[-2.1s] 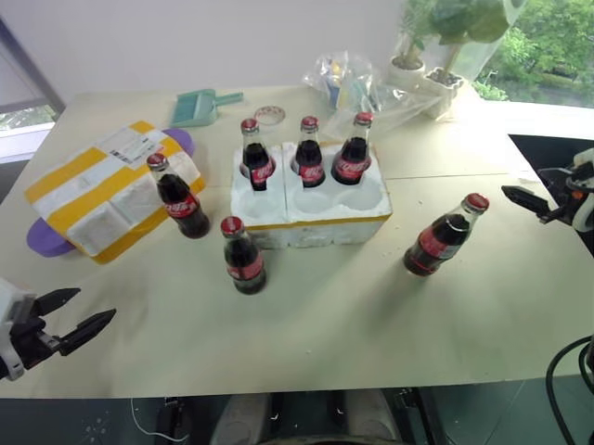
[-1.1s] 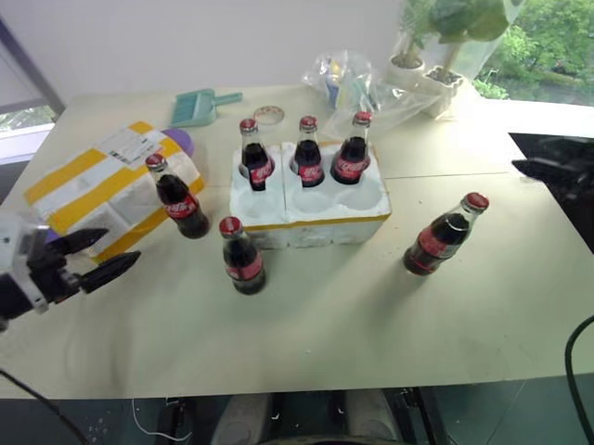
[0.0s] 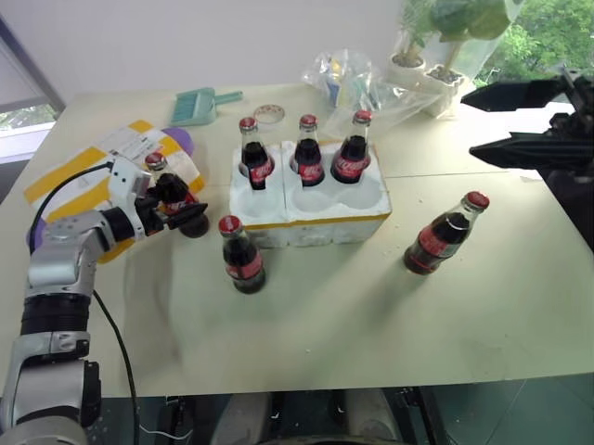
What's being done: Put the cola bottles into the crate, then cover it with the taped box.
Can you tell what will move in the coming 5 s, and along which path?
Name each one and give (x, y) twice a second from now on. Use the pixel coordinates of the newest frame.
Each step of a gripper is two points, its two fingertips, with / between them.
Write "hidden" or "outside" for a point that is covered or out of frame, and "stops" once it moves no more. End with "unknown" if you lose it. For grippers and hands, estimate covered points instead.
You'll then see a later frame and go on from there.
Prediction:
glass cola bottle: (180, 198) (178, 185) (203, 136) (241, 150) (256, 185) (261, 190) stops
glass cola bottle: (244, 257) (244, 257) (244, 257) (244, 257) (244, 257) (247, 255) (251, 253) (251, 253) (251, 251) (283, 204) (317, 151)
left gripper: (181, 184)/(208, 205) (183, 177)/(207, 196) (212, 132)/(235, 159) (247, 141)/(267, 171) (257, 161)/(272, 195) (244, 190)/(258, 226) (221, 235)/(238, 273) (241, 242)/(254, 283) (251, 239)/(265, 268) (285, 194)/(302, 222) (322, 144)/(340, 170)
right gripper: (460, 100)/(469, 150) (450, 112)/(453, 158) (444, 125)/(443, 169) (446, 125)/(442, 168) (449, 111)/(445, 153) (443, 108)/(439, 149) (433, 107)/(432, 146) (432, 112)/(432, 154) (429, 119)/(429, 161) (430, 122)/(428, 164) (432, 125)/(430, 165)

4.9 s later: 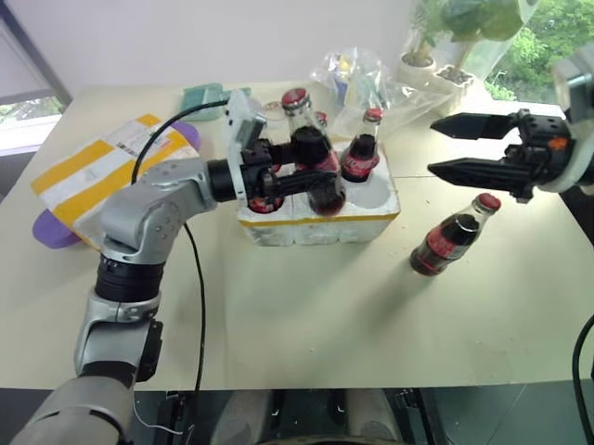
glass cola bottle: (316, 157) (319, 164) (321, 179) (318, 188) stops
glass cola bottle: (451, 238) (451, 238) (451, 238) (451, 238) (451, 238) (451, 238) (451, 238) (458, 188) (454, 129) (392, 167) (365, 186)
left gripper: (320, 147)/(338, 174) (314, 126)/(337, 152) (303, 103)/(334, 130) (268, 113)/(285, 150) (232, 178)/(229, 221) (237, 188)/(232, 231) (243, 191)/(238, 235) (242, 188)/(239, 232) (240, 183)/(238, 228) (235, 182)/(237, 227) (174, 199)/(188, 236)
right gripper: (430, 126)/(427, 167) (434, 124)/(430, 164) (436, 123)/(431, 162) (469, 106)/(463, 144) (528, 149)/(512, 179) (521, 244)/(495, 265) (466, 230)/(441, 252) (447, 179)/(424, 193) (437, 124)/(413, 132) (388, 157)/(361, 178) (405, 155)/(387, 184)

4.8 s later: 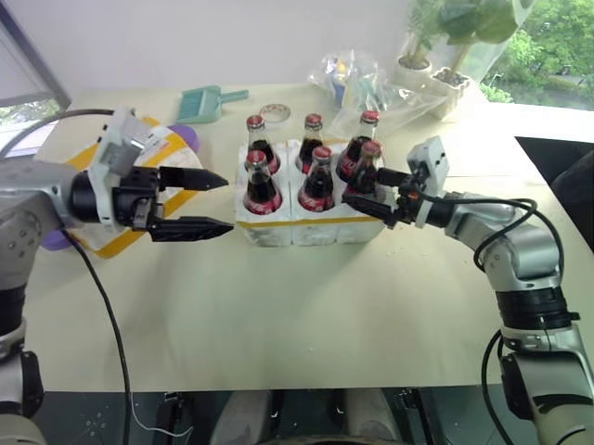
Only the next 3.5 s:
white foam box with yellow tape: (118, 187) (118, 187) (118, 187) (118, 187) (128, 152) (232, 107) (301, 95) (318, 131)
left gripper: (229, 183)/(234, 227) (91, 224)/(120, 250) (62, 229)/(87, 252) (61, 225)/(74, 248) (57, 185)/(65, 198) (131, 133)/(137, 148) (187, 106)/(191, 122) (207, 108)/(214, 143)
right gripper: (364, 172)/(342, 197) (467, 131)/(454, 164) (481, 121)/(471, 156) (471, 119)/(463, 154) (478, 126)/(464, 162) (477, 130)/(460, 164) (482, 130)/(463, 161) (484, 133)/(464, 160)

